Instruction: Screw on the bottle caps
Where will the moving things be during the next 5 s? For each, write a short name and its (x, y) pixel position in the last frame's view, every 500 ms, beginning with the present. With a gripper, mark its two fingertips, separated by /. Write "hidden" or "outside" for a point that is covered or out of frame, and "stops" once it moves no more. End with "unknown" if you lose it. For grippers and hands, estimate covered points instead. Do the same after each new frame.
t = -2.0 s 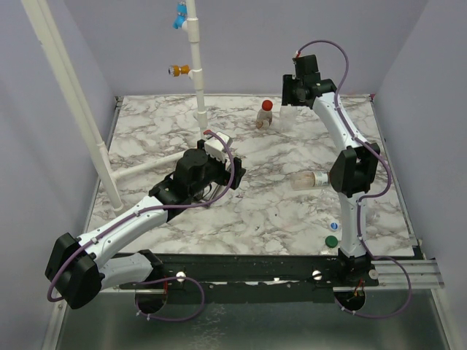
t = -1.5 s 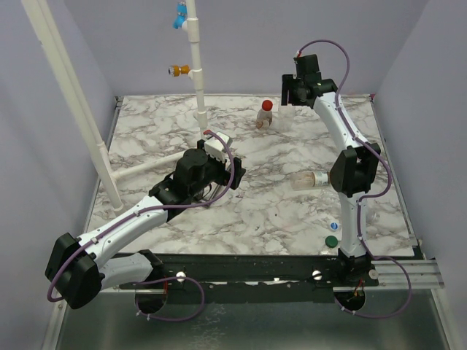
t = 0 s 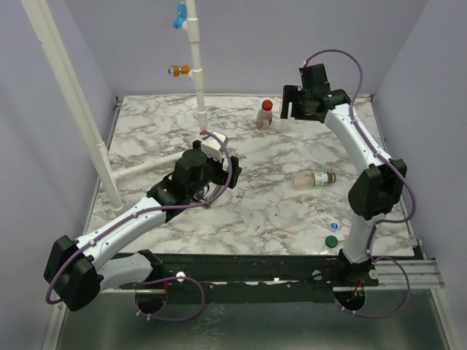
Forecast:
labelled bottle with brown neck: (313, 179) (313, 179) (313, 179) (313, 179) (312, 178) (310, 176) (290, 162) (269, 150) (263, 152) (252, 140) (232, 138)
robot's left gripper: (217, 157)/(241, 168) (215, 157)/(239, 165) (215, 159)/(239, 167) (215, 159)/(240, 166) (216, 161)/(241, 166) (226, 162)/(250, 167) (245, 160)/(266, 165) (258, 157)/(275, 160) (265, 154)/(272, 155) (249, 152)/(258, 156) (226, 147)/(237, 152)
robot's right gripper: (284, 115)/(304, 117) (304, 158)/(327, 170) (320, 164)/(334, 184) (318, 164)/(329, 185) (317, 167)/(326, 183) (318, 169)/(324, 177) (298, 148)/(306, 154) (271, 145)/(279, 149) (262, 140)/(273, 144) (279, 142)/(302, 153) (303, 217)/(325, 235)

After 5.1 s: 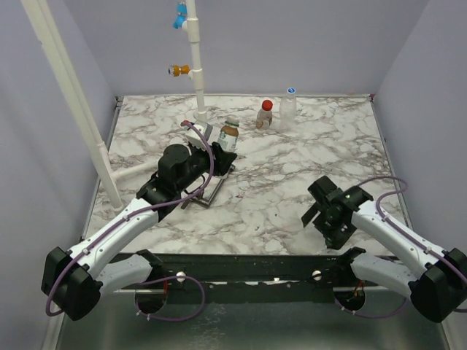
labelled bottle with brown neck: (228, 138) (225, 136) (225, 136) (225, 136) (225, 136) (232, 143) (241, 151) (245, 161) (244, 166) (244, 169) (245, 170)
green bottle cap: hidden (331, 241) (325, 225) (318, 204) (315, 197) (313, 188) (311, 178) (293, 154) (273, 149) (263, 155) (260, 158)
robot's left gripper: (224, 149)/(236, 154) (222, 148)/(234, 153) (221, 148)/(233, 152) (221, 148)/(233, 152) (221, 148)/(233, 152) (225, 150)/(237, 155) (238, 155)/(247, 163) (243, 162)/(250, 174) (242, 166)/(248, 179) (243, 168)/(249, 181) (244, 171)/(250, 184)
robot's right gripper: (308, 226)/(328, 245) (315, 223)/(332, 244) (320, 220)/(337, 241) (307, 188)/(325, 205) (309, 189)/(322, 200) (313, 194)/(323, 200) (314, 186)/(321, 190) (289, 146)/(295, 149) (274, 147)/(278, 148) (264, 154)/(267, 154) (262, 159)/(265, 159)

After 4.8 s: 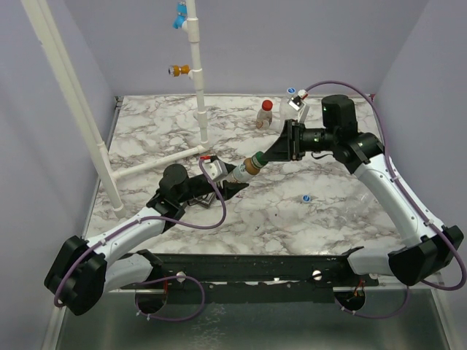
labelled bottle with brown neck: (244, 171) (245, 169) (246, 167) (247, 165) (249, 168) (250, 175) (250, 178) (252, 173) (253, 161) (252, 154) (248, 157)
green bottle cap: (260, 159) (259, 156) (258, 153) (258, 150) (259, 154) hidden hidden hidden (258, 144) (258, 140) (253, 142)
robot's left gripper: (244, 170)/(249, 183) (245, 174)/(250, 187) (247, 170)/(253, 182) (248, 165)/(255, 177) (250, 169)/(256, 181) (254, 177)/(258, 190) (255, 179)/(258, 191) (254, 175)/(259, 186) (250, 162)/(260, 171) (243, 153)/(256, 161) (246, 158)/(258, 166)
robot's right gripper: (262, 158)/(265, 157) (263, 160)/(264, 160) (264, 152)/(266, 152) (266, 144)/(268, 144) (262, 140)/(277, 134) (252, 157)/(262, 145) (253, 161)/(261, 152) (255, 156)/(261, 151) (252, 141)/(261, 139) (253, 132)/(262, 133) (246, 133)/(271, 135)

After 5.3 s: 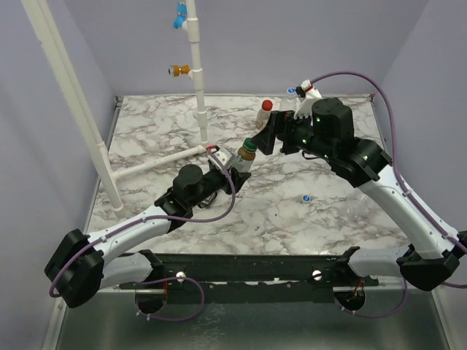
labelled bottle with brown neck: (244, 160) (244, 174) (246, 181) (246, 181) (247, 181) (251, 168) (254, 156) (255, 151) (254, 156) (255, 167) (256, 174)
green bottle cap: (250, 144) (250, 155) (252, 158) (252, 158) (252, 160) (256, 150) (260, 140) (260, 136) (260, 140) (262, 147) (263, 149)
robot's left gripper: (242, 164)/(252, 173) (250, 180)/(255, 191) (251, 180)/(255, 192) (251, 180)/(256, 192) (252, 180)/(256, 191) (253, 167)/(260, 176) (250, 154)/(262, 161) (250, 152)/(262, 160) (253, 166)/(260, 175) (263, 173)/(265, 183) (264, 176)/(265, 185)
robot's right gripper: (252, 139)/(276, 135) (245, 161)/(257, 149) (244, 164)/(250, 153) (246, 161)/(251, 151) (248, 157)/(251, 151) (249, 142)/(256, 140) (257, 131)/(265, 132) (250, 132)/(273, 138) (269, 135)/(283, 131) (265, 154)/(264, 143) (261, 154)/(259, 145)

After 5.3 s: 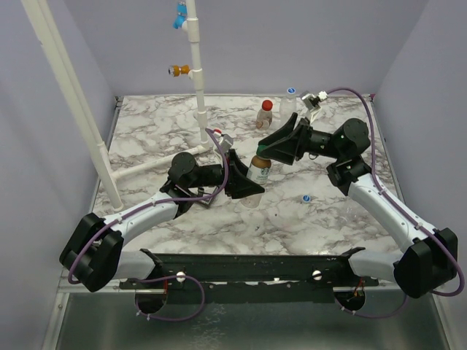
labelled bottle with brown neck: (257, 178) (258, 178) (256, 166) (257, 153) (254, 151) (254, 163) (256, 175) (257, 174) (256, 158) (254, 156) (244, 159)
green bottle cap: (263, 151) (263, 153) hidden hidden hidden (260, 144) (263, 149) hidden hidden hidden (252, 145)
robot's left gripper: (264, 180)/(265, 188) (264, 179)/(265, 188) (260, 172)/(265, 180) (253, 156)/(265, 162) (247, 153)/(258, 160) (258, 170)/(262, 180) (263, 177)/(265, 186) (264, 178)/(265, 186) (256, 160)/(264, 168) (247, 155)/(257, 163) (239, 158)/(248, 169)
robot's right gripper: (260, 150)/(259, 142) (259, 149)/(259, 144) (255, 143)/(258, 140) (251, 127)/(259, 128) (255, 127)/(277, 129) (262, 145)/(267, 137) (259, 153)/(258, 144) (256, 149)/(258, 145) (248, 134)/(256, 132) (248, 137)/(265, 136) (248, 146)/(266, 144)

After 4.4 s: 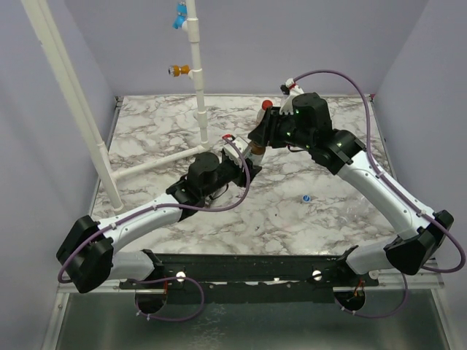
labelled bottle with brown neck: (256, 155) (244, 158) (245, 161) (245, 162) (262, 158) (294, 148) (316, 131) (317, 122) stops
robot's left gripper: (250, 156)/(260, 165) (239, 158)/(249, 168) (241, 160)/(250, 171) (242, 161)/(251, 172) (236, 156)/(256, 176) (218, 150)/(243, 161) (209, 153)/(235, 162) stops
robot's right gripper: (250, 135)/(260, 135) (249, 143)/(266, 141) (246, 153)/(258, 152) (249, 153)/(259, 152) (262, 145)/(273, 145) (313, 137)/(323, 140) (320, 118)/(329, 121) (319, 109)/(329, 111) (319, 107)/(328, 110) (315, 108)/(329, 112) (315, 109)/(328, 112)

